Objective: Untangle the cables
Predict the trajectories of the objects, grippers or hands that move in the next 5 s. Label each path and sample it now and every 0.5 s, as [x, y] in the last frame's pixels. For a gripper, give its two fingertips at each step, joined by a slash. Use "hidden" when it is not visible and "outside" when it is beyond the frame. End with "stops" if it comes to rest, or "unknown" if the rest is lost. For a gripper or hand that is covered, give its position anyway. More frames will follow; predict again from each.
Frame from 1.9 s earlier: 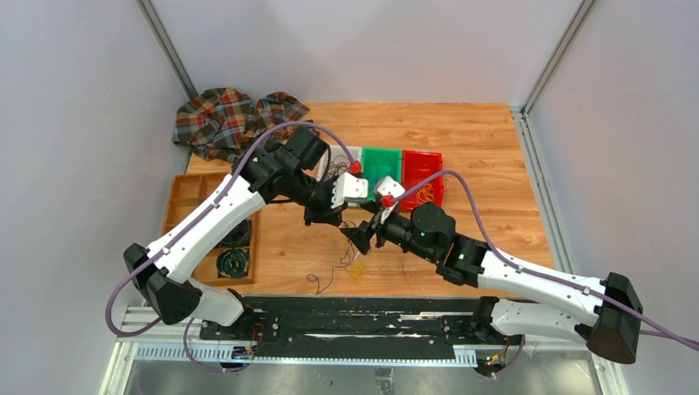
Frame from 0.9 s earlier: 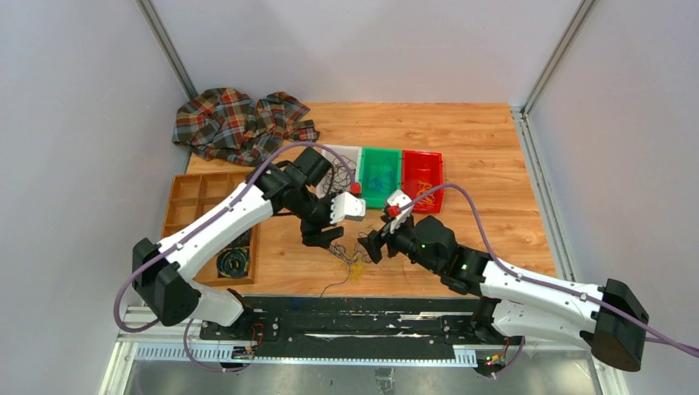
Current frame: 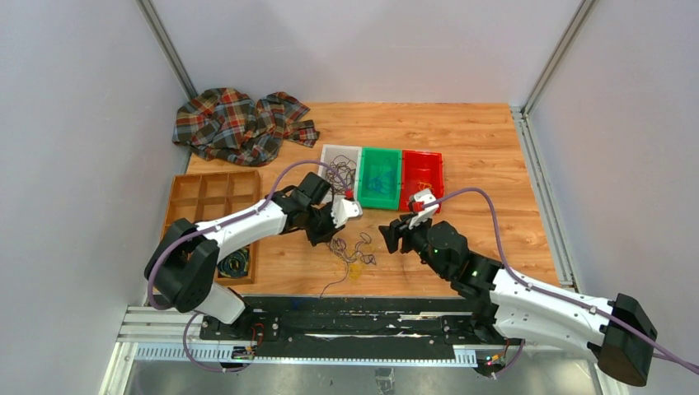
yellow cable: [355, 271] [353, 264] [353, 264] [353, 252] [352, 244] [351, 243] [353, 231] [354, 222] [355, 219] [356, 216] [377, 198]
yellow cable: [349, 255] [345, 212] [336, 212] [323, 224] [315, 232] stops
blue cable: [351, 252] [344, 215] [334, 216] [322, 228] [314, 235] stops
dark brown cable: [346, 261] [337, 240] [327, 240] [320, 246] [316, 250] stops
robot's left gripper: [330, 238]/[330, 240] [341, 203]/[341, 203] [327, 190]/[327, 190] [317, 196]/[317, 201] [326, 205]/[329, 228] [350, 229]/[350, 243] [351, 230]/[351, 230] [351, 221]/[351, 221] [351, 219]/[351, 219] [348, 219]/[348, 219] [332, 210]/[336, 224]
robot's right gripper: [380, 225]/[399, 215] [364, 235]/[386, 221] [354, 255]/[371, 241] [353, 256]/[357, 252] [358, 238]/[358, 238] [355, 239]/[356, 238] [360, 230]/[367, 223] [359, 226]/[374, 212] [365, 215]/[365, 215] [388, 198]/[389, 197] [411, 182]/[412, 182]

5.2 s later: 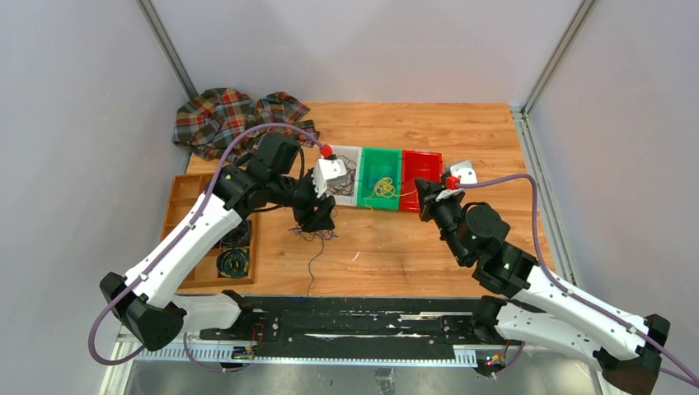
yellow cable: [386, 190] [408, 181] [419, 185] stops
robot's left gripper: [329, 208]/[335, 226] [299, 189]/[315, 213] [282, 203]/[297, 219] [287, 214]/[295, 223] [295, 220]/[296, 221] [292, 220]/[297, 229] [291, 224]/[294, 231] [295, 232]/[296, 232] [298, 235]/[299, 235] [299, 237]/[299, 237] [296, 224]/[297, 226]
robot's right gripper: [416, 178]/[417, 177] [437, 163]/[438, 163] [447, 154]/[448, 154] [427, 158]/[449, 156] [389, 174]/[410, 167] [351, 208]/[369, 195] [345, 211]/[361, 199] [321, 232]/[337, 216] [306, 232]/[317, 218] [307, 226]/[314, 217] [329, 199]/[330, 199]

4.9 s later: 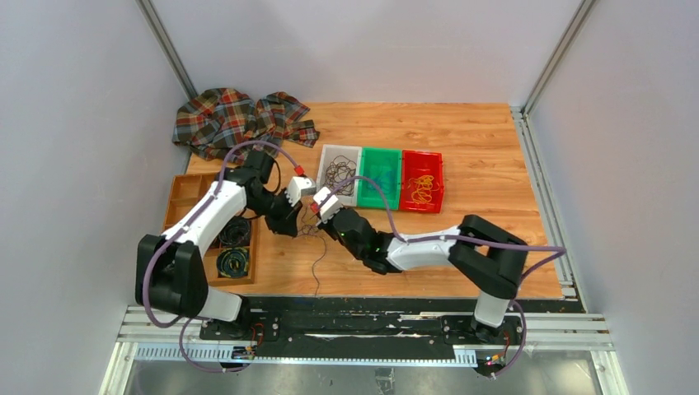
yellow cable: [309, 227] [321, 203] [320, 210] [318, 216] [309, 226] [304, 228] [303, 228] [303, 228] [303, 228] [303, 230] [305, 223]
blue cable: [315, 232] [320, 222] [320, 225] [323, 225] [321, 237] [320, 259] stops
dark brown cable: [318, 249] [316, 243] [319, 241] [325, 234] [327, 249] [334, 267] [336, 274] [337, 273] stops
robot's left gripper: [297, 234]/[297, 234] [293, 186]/[303, 206] [311, 188]/[315, 200] [316, 188]/[319, 197] [314, 176]/[314, 176] [315, 172]/[315, 172] [314, 183]/[315, 184] [294, 187]/[305, 207] [292, 193]/[300, 210] [292, 214]/[302, 224] [304, 225]/[304, 225]
robot's right gripper: [325, 210]/[325, 210] [323, 187]/[323, 186] [317, 194]/[317, 194] [320, 185]/[321, 185] [313, 192]/[314, 192] [330, 184]/[342, 170] [339, 206]/[355, 192] [333, 269]/[344, 251] [348, 243]/[348, 243] [364, 237]/[368, 232] [371, 213]/[386, 204]

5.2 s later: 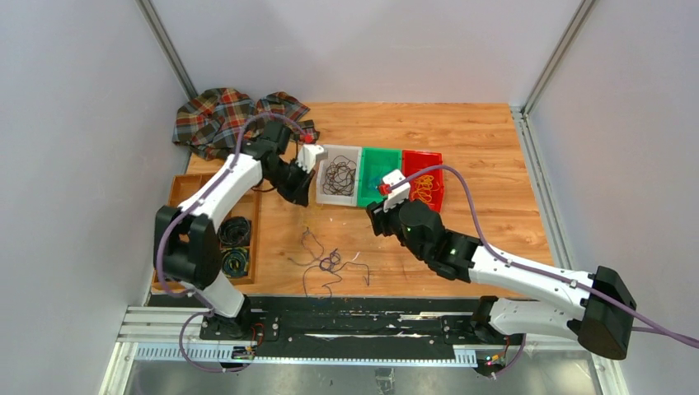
yellow cable: [307, 216] [320, 206] [323, 197] [325, 198] [325, 207] [326, 207] [322, 216] [368, 183] [400, 175] [417, 182] [417, 182]
blue cable: [320, 262] [321, 256] [322, 256] [321, 253] [319, 249] [318, 247] stops
robot's left gripper: [308, 205]/[308, 205] [318, 195]/[318, 195] [321, 186]/[321, 186] [319, 159]/[319, 159] [319, 171]/[319, 171] [319, 201]/[319, 201] [318, 203]/[318, 203] [311, 181]/[319, 209] [296, 191]/[309, 217] [295, 196]/[307, 222] [296, 208]/[309, 229]
robot's right gripper: [367, 208]/[382, 199] [331, 211]/[349, 196] [304, 212]/[316, 199] [323, 225]/[328, 220] [336, 213]/[354, 197] [324, 211]/[334, 188] [322, 215]/[324, 207] [360, 173]/[361, 173] [430, 166]/[430, 166] [428, 168]/[440, 169] [394, 178]/[418, 174]

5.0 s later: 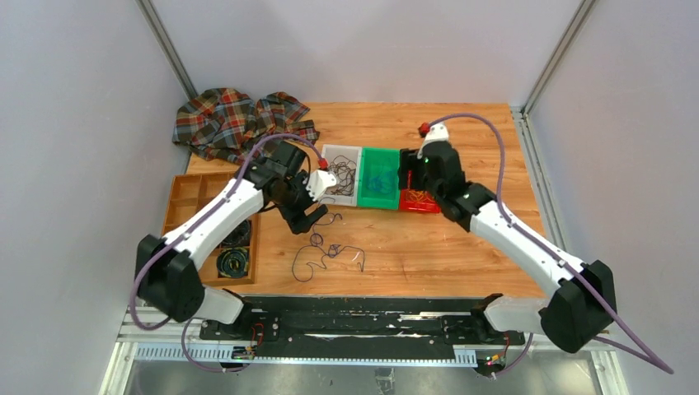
blue cable: [318, 243] [318, 243] [318, 243] [318, 243] [320, 236] [323, 217] [321, 206] [321, 187] [299, 153] [271, 103] [233, 97]
dark brown cable: [339, 255] [339, 255] [339, 255] [339, 255] [339, 253] [341, 251] [342, 256] [342, 253] [325, 228] [337, 222] [341, 225]
robot's left gripper: [296, 207]/[308, 230] [308, 214]/[318, 222] [316, 216]/[320, 219] [316, 212]/[316, 212] [318, 208]/[318, 208] [317, 174]/[317, 174] [306, 164]/[306, 164] [305, 146]/[305, 146] [282, 84]/[282, 84] [220, 17]/[220, 17] outside
robot's right gripper: [400, 171]/[423, 169] [396, 199]/[418, 194] [387, 201]/[405, 196] [384, 205]/[396, 201] [377, 207]/[394, 200] [314, 208]/[331, 188] [314, 215]/[332, 196] [307, 216]/[322, 200] [325, 239]/[335, 228] [347, 241]/[348, 240] [363, 248]/[364, 248]

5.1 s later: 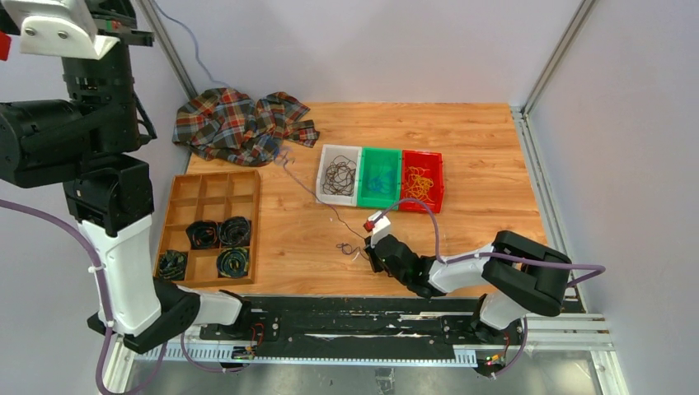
blue cable: [229, 96] [238, 98] [202, 109] [169, 94] [256, 69] [341, 139] [369, 144] [384, 149] [381, 166] [380, 177] [380, 182]
dark brown cable: [342, 226] [348, 224] [358, 231] [370, 247] [357, 259] [383, 233] [406, 200] [424, 172] [431, 154] [441, 154] [455, 160]
robot's left gripper: outside outside outside outside outside [340, 91]/[340, 91] [379, 77]/[379, 77] [387, 96]/[387, 96] [383, 118]/[383, 118] [380, 156]/[380, 156] [373, 172]/[375, 176]
robot's right gripper: [365, 249]/[366, 249] [373, 247]/[374, 247] [386, 249]/[387, 248] [402, 251]/[402, 251] [381, 249]/[382, 249] [385, 203]/[385, 203] [416, 158]/[417, 158] [430, 143]/[431, 143] [442, 132]/[443, 132] [446, 128]/[447, 128] [458, 136]/[459, 136]

